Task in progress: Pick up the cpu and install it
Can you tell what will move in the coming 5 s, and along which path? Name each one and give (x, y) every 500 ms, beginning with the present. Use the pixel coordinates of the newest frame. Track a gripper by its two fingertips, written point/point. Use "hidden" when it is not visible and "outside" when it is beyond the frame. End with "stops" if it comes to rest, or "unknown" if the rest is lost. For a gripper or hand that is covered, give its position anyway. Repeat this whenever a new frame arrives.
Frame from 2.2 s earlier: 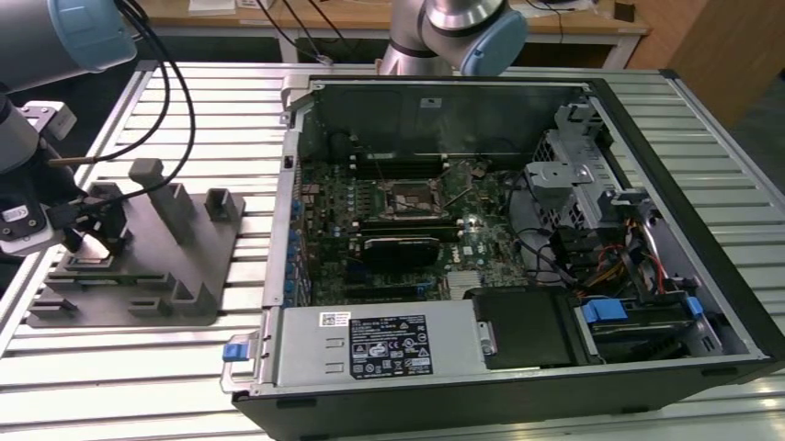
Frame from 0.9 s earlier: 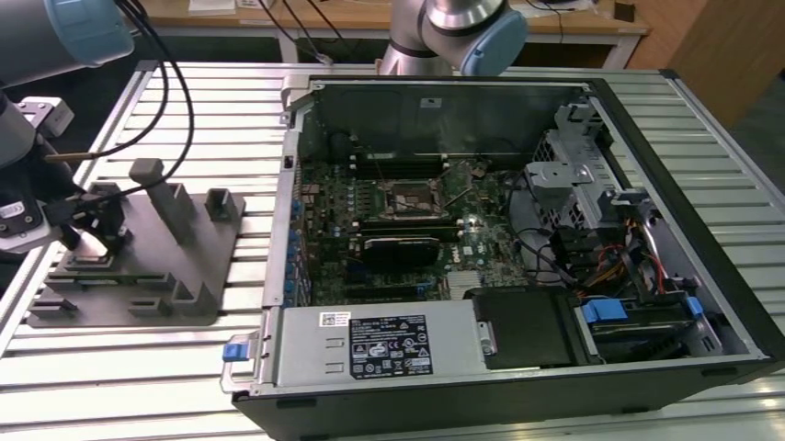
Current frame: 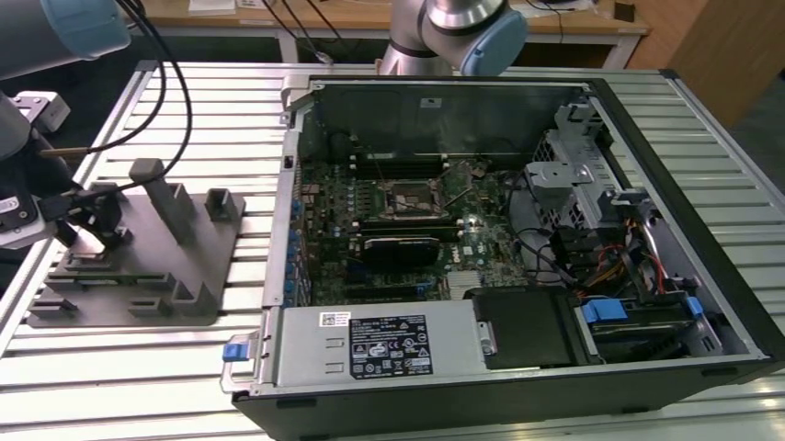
silver square CPU: (90, 243) (86, 239) (83, 236) (78, 232) (73, 227) (68, 223) (63, 218) (57, 212) (51, 206) (46, 200) (40, 193)
gripper: (112, 242)/(78, 241) (110, 238)/(75, 237) (106, 235)/(71, 233) (102, 230)/(67, 229) (99, 225)/(62, 224) (94, 220)/(57, 219) (90, 215)/(52, 214) (85, 209)/(47, 208) (80, 203)/(42, 202) (75, 197)/(36, 196) (70, 190)/(30, 189)

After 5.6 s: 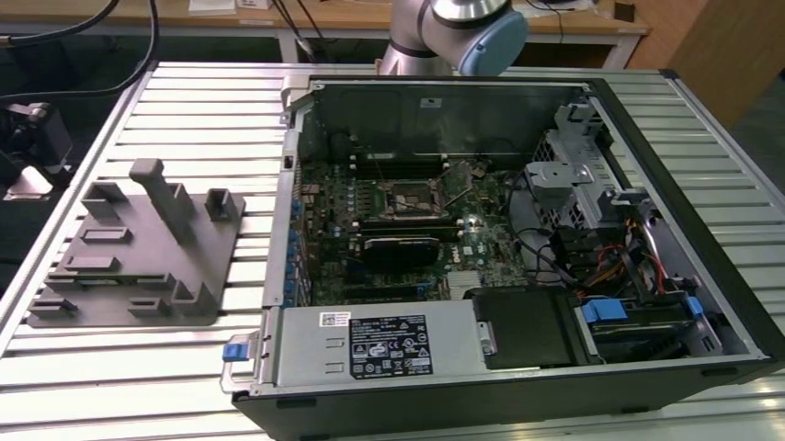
silver square CPU: (31, 184) (27, 179) (25, 176) (26, 175) (38, 175) (52, 175) (70, 174) (90, 174) (107, 173) (111, 171) (108, 164)
gripper: (63, 182)/(22, 181) (59, 176)/(17, 175) (58, 175)/(16, 174) (60, 175)/(18, 173) (71, 175)/(30, 173) (85, 174)/(44, 173) (102, 174)/(60, 173) (118, 174)/(76, 173) (134, 174)/(93, 173) (139, 173)/(98, 171) (136, 166)/(94, 164)

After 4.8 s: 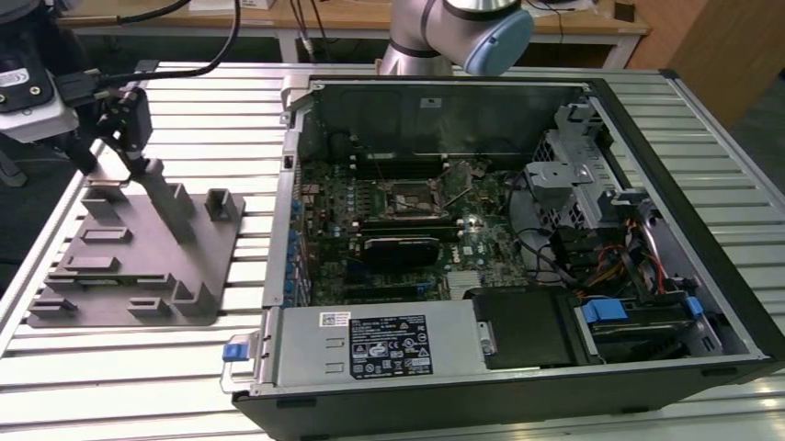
silver square CPU: (112, 169) (102, 156) (93, 143) (84, 131) (80, 126) (81, 124) (96, 124) (112, 124) (134, 123) (156, 123) (178, 123)
gripper: (138, 169)/(97, 168) (133, 159)/(90, 157) (125, 145)/(80, 144) (116, 131)/(70, 130) (112, 126)/(66, 124) (114, 125)/(68, 124) (128, 125)/(82, 124) (147, 125)/(101, 124) (168, 125)/(122, 124) (188, 125)/(143, 124) (209, 125)/(163, 124)

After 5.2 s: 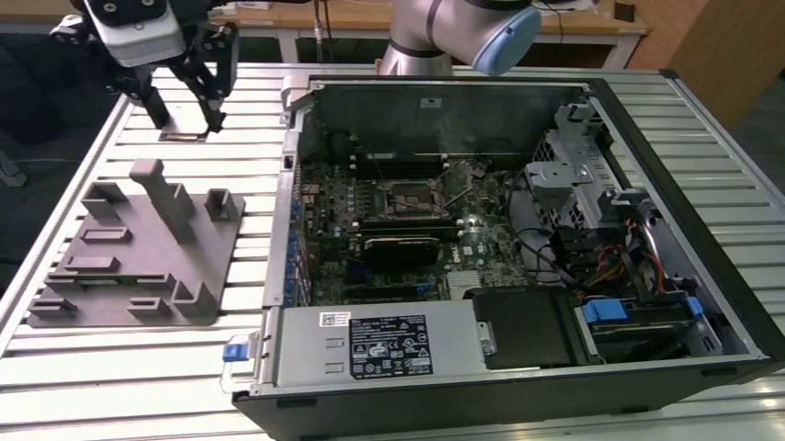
silver square CPU: (186, 123) (213, 123) (238, 123) (262, 123) (285, 123) (308, 122) (331, 122) (354, 122) (377, 121) (399, 121) (421, 121)
gripper: (218, 125)/(172, 124) (240, 125)/(195, 123) (263, 125)/(218, 123) (286, 125)/(241, 123) (309, 125)/(264, 123) (331, 125)/(287, 123) (353, 125)/(309, 123) (376, 125)/(332, 123) (397, 125)/(354, 123) (419, 125)/(376, 123) (440, 125)/(398, 123)

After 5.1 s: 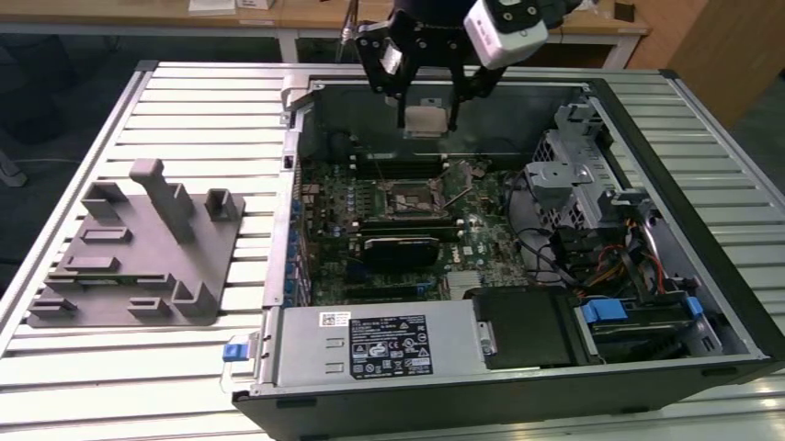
silver square CPU: (426, 121) (429, 123) (431, 126) (432, 132) (434, 137) (433, 143) (431, 147) (429, 152) (427, 156) (426, 161) (426, 164)
gripper: (445, 125)/(402, 123) (450, 125)/(407, 123) (450, 129)/(408, 127) (452, 135)/(411, 133) (453, 140)/(413, 138) (453, 145)/(413, 144) (450, 149)/(411, 147) (448, 153)/(409, 151) (445, 158)/(408, 157) (444, 164)/(406, 162) (442, 169)/(406, 167)

